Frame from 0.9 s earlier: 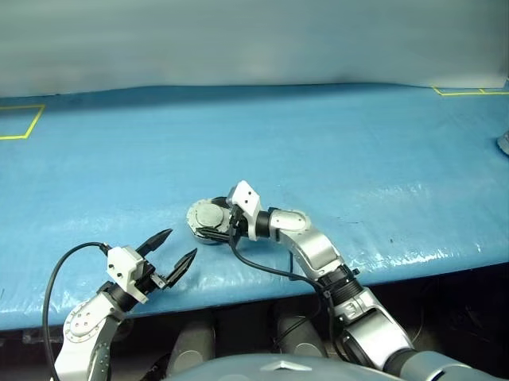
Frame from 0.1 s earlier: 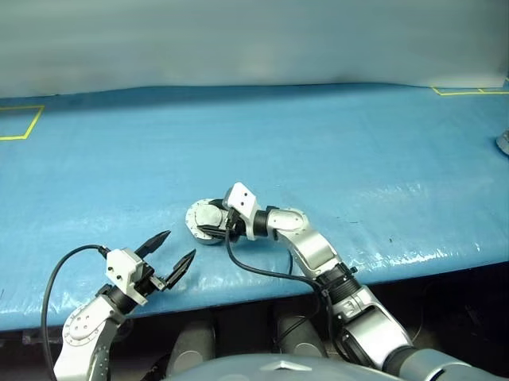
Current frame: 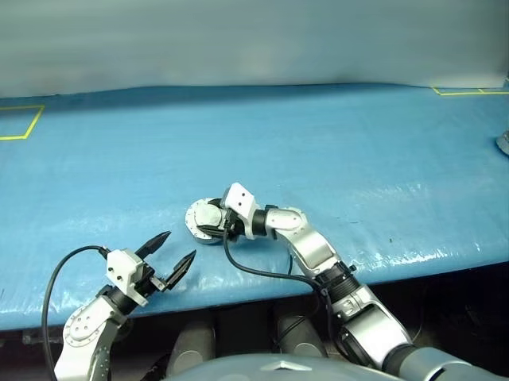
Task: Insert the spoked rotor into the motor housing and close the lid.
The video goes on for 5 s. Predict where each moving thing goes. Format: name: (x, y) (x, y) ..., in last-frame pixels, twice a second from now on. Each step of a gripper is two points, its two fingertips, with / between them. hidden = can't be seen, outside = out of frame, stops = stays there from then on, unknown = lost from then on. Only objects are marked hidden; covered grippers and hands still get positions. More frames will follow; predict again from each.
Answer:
round silver motor lid: (207, 217) (208, 216) (209, 215) (210, 214) (213, 214) (213, 214) (214, 215) (213, 215) (211, 215) (206, 214) (210, 199)
round metal motor housing: (209, 224) (210, 223) (211, 222) (212, 221) (214, 221) (215, 221) (215, 221) (214, 221) (212, 221) (208, 218) (212, 204)
left gripper: (171, 232)/(196, 250) (176, 225)/(193, 237) (181, 218)/(191, 224) (187, 213)/(190, 214) (192, 215)/(195, 217) (192, 216)/(195, 218) (192, 217)/(195, 219) (192, 219)/(194, 220) (191, 220)/(193, 222) (188, 222)/(191, 223) (175, 217)/(176, 219)
right gripper: (197, 227)/(207, 202) (198, 226)/(208, 202) (199, 224)/(210, 201) (201, 223)/(211, 200) (203, 221)/(214, 197) (208, 215)/(224, 191) (224, 215)/(240, 210) (220, 222)/(230, 222) (217, 227)/(222, 232) (217, 221)/(222, 227) (223, 202)/(226, 209)

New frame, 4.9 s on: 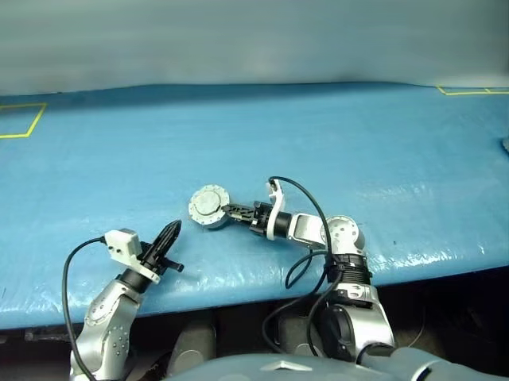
round silver motor lid: (209, 204) (213, 177) (192, 183) (182, 196) (180, 202) (143, 207) (119, 199) (122, 185) (123, 174) (115, 186) (119, 184)
round metal motor housing: (211, 210) (215, 182) (194, 187) (183, 201) (181, 205) (144, 210) (120, 203) (123, 189) (124, 179) (118, 190) (122, 189)
left gripper: (178, 220)/(181, 221) (163, 205)/(154, 210) (177, 199)/(180, 209) (184, 186)/(186, 201) (184, 187)/(186, 198) (143, 192)/(147, 204) (118, 186)/(122, 198) (122, 174)/(125, 188) (124, 165)/(126, 180) (111, 173)/(114, 188) (84, 179)/(115, 168)
right gripper: (222, 207)/(225, 214) (227, 183)/(230, 191) (210, 189)/(215, 198) (200, 203)/(205, 209) (198, 205)/(204, 211) (204, 187)/(214, 197) (206, 187)/(216, 198) (202, 192)/(213, 203) (198, 198)/(210, 208) (198, 198)/(210, 209) (214, 188)/(227, 185)

